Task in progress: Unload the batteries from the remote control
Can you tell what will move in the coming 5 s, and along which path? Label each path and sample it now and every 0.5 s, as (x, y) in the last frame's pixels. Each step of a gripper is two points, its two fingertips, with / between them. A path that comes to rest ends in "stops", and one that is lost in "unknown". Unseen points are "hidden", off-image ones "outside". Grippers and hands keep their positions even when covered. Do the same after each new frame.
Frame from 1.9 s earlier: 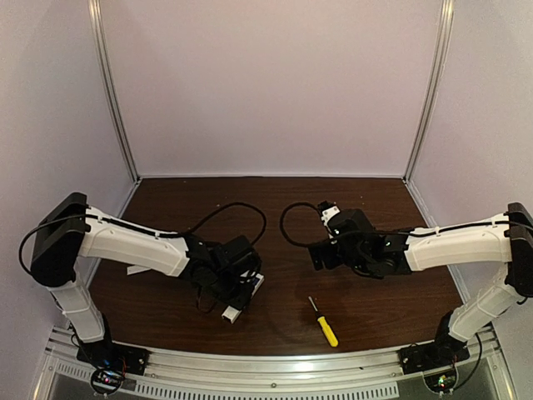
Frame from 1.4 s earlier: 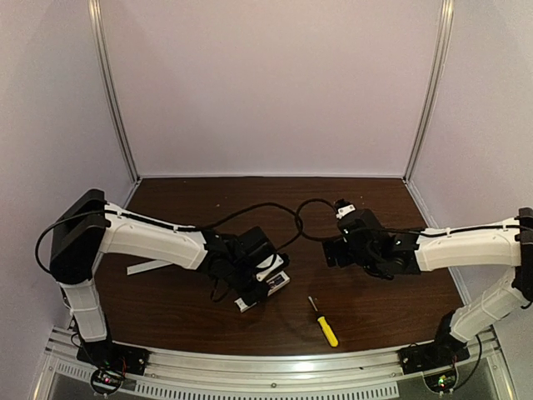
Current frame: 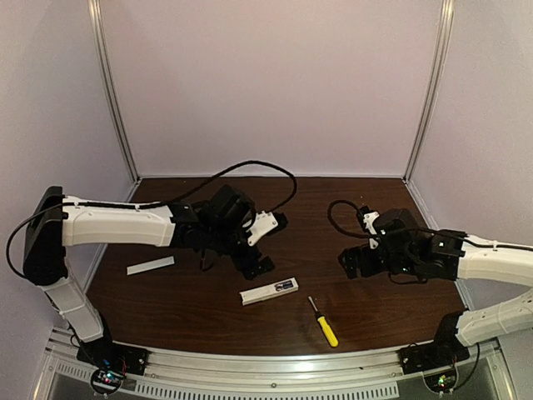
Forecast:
yellow-handled screwdriver: (324, 323) (324, 323) (324, 323) (324, 323) (324, 322) (317, 299) (316, 272) (313, 251) (299, 245) (289, 247) (286, 253)
left gripper: (274, 267)/(266, 258) (262, 244)/(253, 235) (258, 238)/(249, 228) (255, 238)/(246, 229) (250, 236)/(239, 227) (241, 231)/(228, 222) (232, 225)/(218, 213) (229, 216)/(218, 205) (239, 220)/(232, 212) (248, 225)/(243, 218) (258, 231)/(253, 224)
right gripper: (349, 278)/(341, 260) (330, 318)/(321, 299) (326, 337)/(329, 323) (327, 343)/(335, 333) (327, 337)/(334, 332) (322, 315)/(328, 311) (319, 285)/(325, 280) (316, 261)/(322, 257) (301, 255)/(307, 249) (291, 257)/(297, 250) (288, 262)/(293, 255)

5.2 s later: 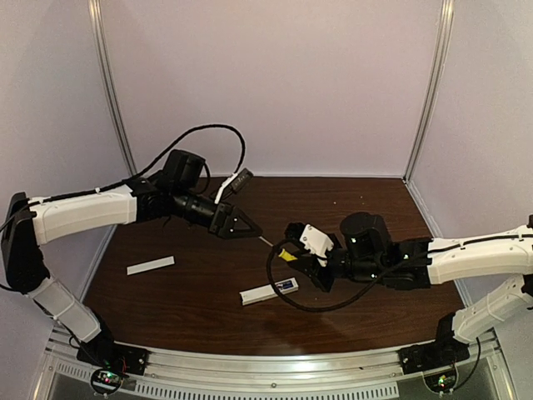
yellow-handled screwdriver: (286, 255) (286, 253) (286, 252) (284, 251) (277, 246) (266, 240) (266, 230) (271, 219) (274, 214) stops
left gripper: (262, 234)/(258, 227) (270, 244)/(266, 237) (273, 244)/(271, 239) (273, 241)/(272, 238) (267, 238)/(266, 236) (256, 233)/(255, 230) (252, 224)/(251, 221) (255, 214)/(254, 211) (257, 210)/(257, 207) (260, 211)/(259, 208) (262, 211)/(261, 209)
right gripper: (287, 263)/(292, 256) (287, 262)/(292, 254) (287, 260)/(292, 253) (286, 260)/(295, 252) (281, 257)/(301, 250) (283, 244)/(296, 243) (290, 225)/(297, 228) (292, 217)/(299, 216) (290, 212)/(296, 212) (282, 212)/(288, 213) (278, 214)/(282, 213)

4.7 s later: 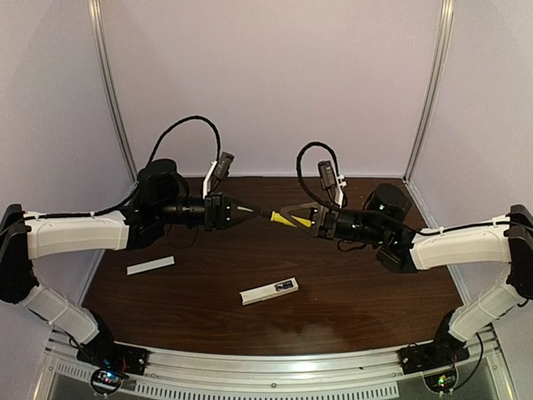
yellow-handled screwdriver: (278, 217) (277, 215) (276, 216) (275, 220) (277, 224) (281, 225) (291, 226) (303, 228) (319, 234) (325, 244) (327, 248)
left gripper: (261, 212)/(261, 209) (262, 211)/(261, 208) (262, 212)/(261, 209) (260, 215)/(258, 210) (252, 216)/(247, 209) (240, 227)/(230, 216) (233, 240)/(218, 229) (231, 250)/(212, 239) (236, 272)/(218, 250) (248, 291)/(232, 265) (255, 304)/(241, 277)
right gripper: (280, 212)/(286, 213) (276, 215)/(280, 213) (275, 217)/(278, 214) (274, 222)/(277, 218) (275, 226)/(278, 222) (279, 227)/(282, 223) (287, 229)/(289, 224) (299, 230)/(301, 225) (316, 236)/(318, 231) (323, 246)/(325, 241) (325, 250)/(326, 246)

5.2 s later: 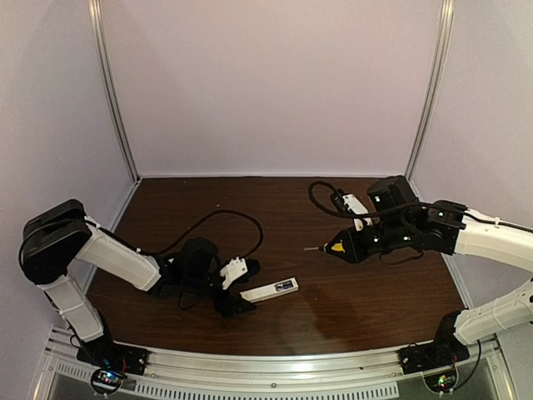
white remote control: (269, 292) (269, 292) (269, 292) (269, 292) (270, 290) (272, 287) (270, 276) (266, 271) (267, 273) stops
yellow-handled screwdriver: (326, 248) (325, 251) (324, 250) (323, 250) (323, 250) (323, 250) (325, 250) (325, 259) (316, 266) (309, 266) (307, 264)
small purple battery: (284, 287) (284, 287) (284, 287) (284, 287) (285, 286) (286, 283) (285, 272) (281, 267) (283, 270) stops
left gripper: (257, 308)/(243, 280) (254, 310)/(244, 282) (258, 307)/(248, 283) (262, 303)/(253, 283) (265, 300)/(258, 284) (267, 295)/(263, 282) (266, 285)/(262, 272) stops
right gripper: (324, 251)/(326, 246) (322, 253)/(324, 248) (321, 252)/(323, 248) (321, 252)/(322, 248) (321, 252)/(322, 248) (321, 252)/(322, 247) (322, 253)/(323, 248) (321, 261)/(323, 256) (314, 268)/(314, 263) (307, 269)/(307, 264) (305, 267)/(306, 262)

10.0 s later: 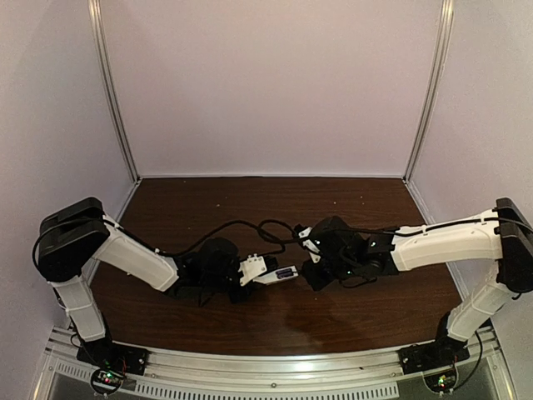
white remote control: (269, 277) (267, 284) (263, 288) (260, 290) (262, 292) stops
yellow-handled screwdriver: (306, 273) (304, 278) (302, 281) (301, 283) (301, 281) (301, 279) (301, 279) (301, 277) (302, 273) (303, 268) (306, 263)
small purple battery: (285, 274) (282, 280) (278, 284) (275, 288) (289, 291) (303, 295) (318, 305) (329, 318) (340, 331) (351, 343) (354, 346)
left gripper: (265, 285)/(261, 273) (262, 291)/(259, 279) (257, 295)/(254, 283) (254, 298)/(251, 286) (256, 300)/(253, 287) (258, 301)/(255, 289) (258, 302)/(256, 289) (259, 302)/(256, 288) (250, 298)/(255, 281) (239, 294)/(254, 272) (230, 291)/(247, 269)
right gripper: (301, 275)/(302, 270) (300, 280)/(301, 275) (298, 283)/(299, 278) (297, 286)/(297, 281) (297, 284)/(297, 279) (297, 282)/(297, 277) (297, 281)/(297, 276) (297, 280)/(298, 275) (297, 275)/(298, 270) (297, 270)/(299, 265) (300, 265)/(302, 260)

